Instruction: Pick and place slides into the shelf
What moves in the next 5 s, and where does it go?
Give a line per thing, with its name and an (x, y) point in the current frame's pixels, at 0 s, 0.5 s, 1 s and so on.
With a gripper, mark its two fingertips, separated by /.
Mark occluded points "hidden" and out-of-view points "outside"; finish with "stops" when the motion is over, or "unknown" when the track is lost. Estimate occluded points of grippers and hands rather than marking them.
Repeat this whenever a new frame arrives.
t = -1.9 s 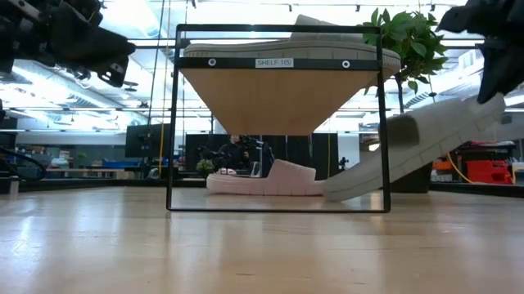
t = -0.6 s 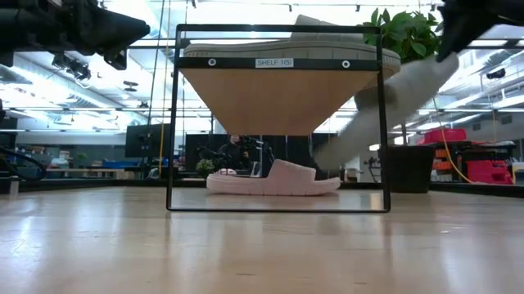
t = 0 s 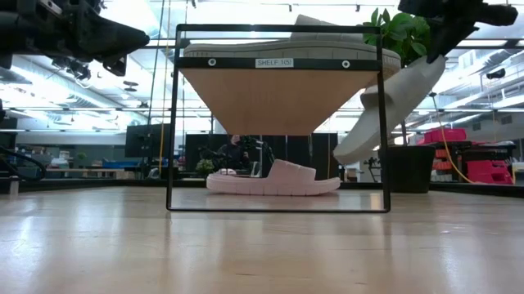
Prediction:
grey slide sandal: (388, 109) (371, 82) (354, 56) (337, 29) (313, 21) (305, 24) (304, 33) (298, 41) (291, 48) (285, 50) (285, 55)
robot's left gripper: (147, 41)/(144, 37) (145, 53)/(142, 50) (145, 53)/(142, 50) (145, 55)/(141, 52) (147, 31)/(144, 28) (154, 33)/(152, 30) (156, 24)/(153, 18) (156, 31)/(152, 26) (156, 35)/(152, 30) stops
robot's right gripper: (429, 63)/(431, 63) (422, 53)/(424, 54) (411, 32)/(412, 33) outside outside outside (349, 10)/(350, 11) (347, 18)/(348, 19) (336, 25)/(337, 26) (331, 27)/(333, 27) (331, 31)/(333, 32)

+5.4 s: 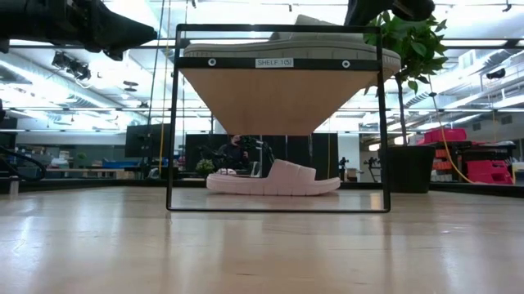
grey slide sandal: (287, 59) (291, 68) hidden hidden hidden hidden hidden (291, 87) stops
robot's left gripper: (155, 36)/(152, 32) (155, 36)/(152, 33) (155, 36)/(153, 33) (156, 38)/(154, 35) (156, 39)/(154, 36) (156, 40)/(154, 37) (156, 40)/(154, 36) (156, 40)/(154, 37) (156, 40)/(154, 37) (155, 48)/(152, 45) (148, 75)/(146, 72)
robot's right gripper: (344, 38)/(345, 39) (353, 53)/(355, 54) (358, 67)/(359, 68) (357, 67)/(359, 68) (356, 70)/(358, 71) (356, 71)/(358, 72) (357, 71)/(358, 72) (353, 70)/(362, 73) (359, 72)/(368, 75) (381, 57)/(391, 61) (438, 55)/(448, 59)

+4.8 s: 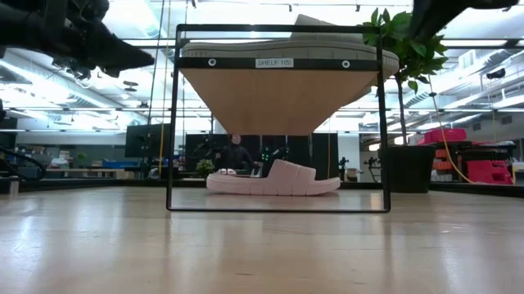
robot's left gripper: (152, 61)/(150, 58) (150, 77)/(148, 74) (157, 79)/(157, 77) (170, 98)/(173, 95) (175, 136)/(178, 132) (179, 164)/(184, 154) (189, 162)/(193, 146) (197, 156)/(200, 139) (195, 166)/(201, 151) (201, 175)/(207, 158) (199, 181)/(206, 163)
robot's right gripper: (412, 41)/(421, 45) (482, 97)/(493, 100) (474, 95)/(481, 98) (465, 88)/(471, 91) (462, 84)/(468, 89) (460, 80)/(466, 86) (448, 79)/(454, 85) (454, 93)/(460, 98) (454, 110)/(458, 114) (464, 129)/(465, 132) (462, 130)/(464, 134)

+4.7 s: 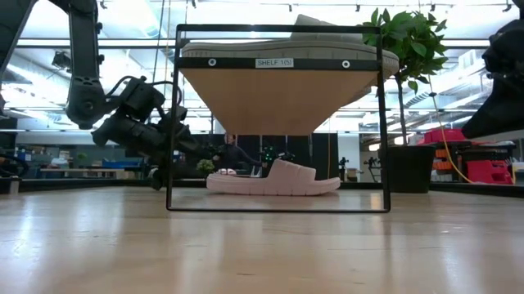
pink slide sandal: (275, 181) (275, 181) (275, 181) (275, 179) (260, 178) (227, 175) (188, 164) (171, 135) (167, 85) (179, 53) (198, 35)
robot's left gripper: (202, 176)/(208, 158) (199, 184)/(207, 166) (201, 193)/(211, 178) (200, 197)/(208, 190) (202, 192)/(203, 191) (174, 173)/(175, 173) (154, 133)/(154, 132) (144, 95)/(144, 95) (138, 51)/(138, 51) (146, 20)/(146, 20) (165, 19)/(165, 19)
robot's right gripper: (463, 132)/(465, 135) (462, 130)/(464, 134) (462, 129)/(464, 133) (462, 129)/(464, 133) (462, 129)/(464, 132) (462, 129)/(464, 132) (462, 128)/(464, 132) (462, 128)/(464, 131) (462, 127)/(464, 130) (463, 127)/(464, 130) (444, 43)/(443, 48)

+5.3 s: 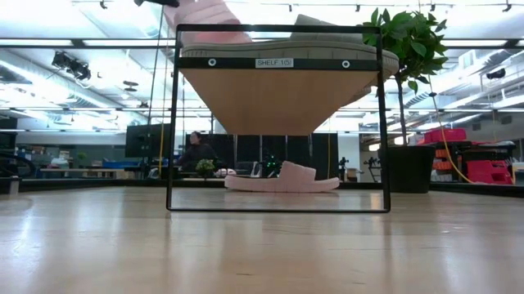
pink slide sandal: (210, 24) (210, 11) (207, 6) (209, 18) (208, 18) (217, 18) (224, 21) (237, 20) (260, 12) (281, 21) (288, 25)
robot's left gripper: (176, 6)/(176, 6) outside outside outside outside outside outside outside outside outside outside
robot's right gripper: outside outside outside outside outside outside outside outside outside outside (336, 9)/(338, 15)

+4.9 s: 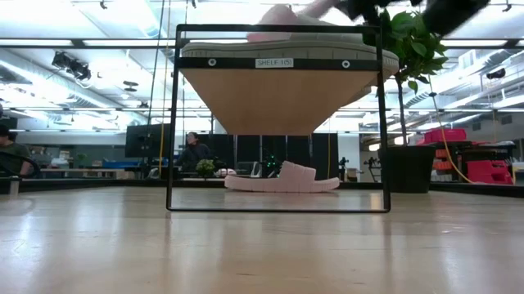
pink slide sandal: (288, 25) hidden hidden hidden hidden hidden hidden hidden (269, 112) stops
robot's right gripper: outside (340, 35)/(342, 40) (342, 63)/(345, 67) (343, 74)/(344, 79) (341, 75)/(343, 80) (327, 71)/(329, 75) (317, 73)/(319, 77) (305, 77)/(307, 81) (300, 81)/(305, 88) (296, 85)/(305, 95) (297, 95)/(306, 104)

